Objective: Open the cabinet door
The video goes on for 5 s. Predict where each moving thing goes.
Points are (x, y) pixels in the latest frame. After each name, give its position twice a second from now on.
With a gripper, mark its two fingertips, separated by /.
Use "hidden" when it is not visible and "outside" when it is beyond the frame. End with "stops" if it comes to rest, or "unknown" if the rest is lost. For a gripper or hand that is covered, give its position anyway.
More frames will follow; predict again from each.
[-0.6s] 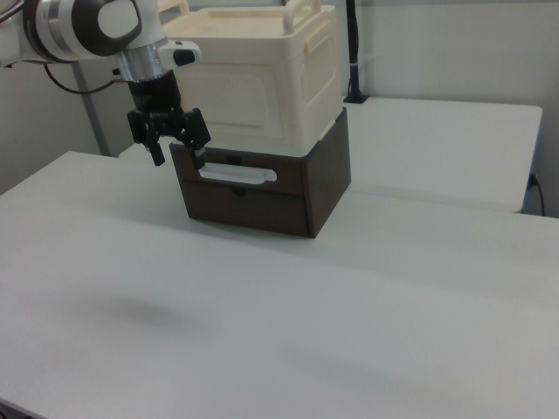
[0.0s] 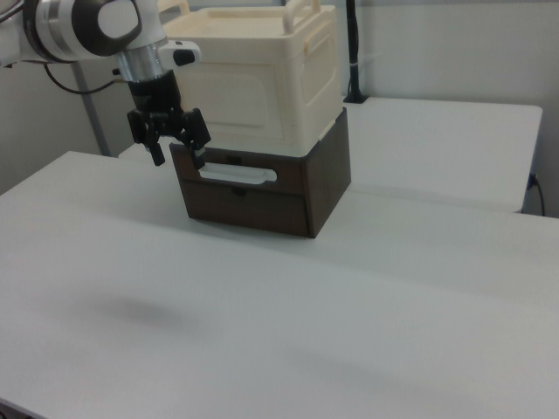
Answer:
cream cabinet door with orange handle: (224, 100) (224, 100) (224, 100) (224, 100) (224, 100) (223, 101) (222, 103) (220, 105) (218, 107) (216, 115) (219, 122)
gripper: (200, 167)/(163, 164) (200, 167)/(163, 164) (202, 167)/(165, 164) (212, 138)/(176, 137) (186, 102)/(152, 100) (192, 91)/(163, 91) (187, 93)/(169, 93) (175, 96)/(170, 96) (171, 125)/(156, 124) (154, 120)/(119, 120) (148, 86)/(110, 83)

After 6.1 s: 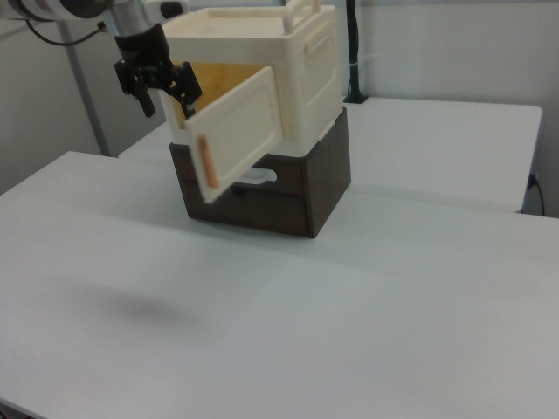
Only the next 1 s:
cream cabinet door with orange handle: (237, 132) (248, 133) (259, 134)
gripper: (192, 120)/(154, 115) (194, 143)/(156, 139) (195, 172)/(158, 169)

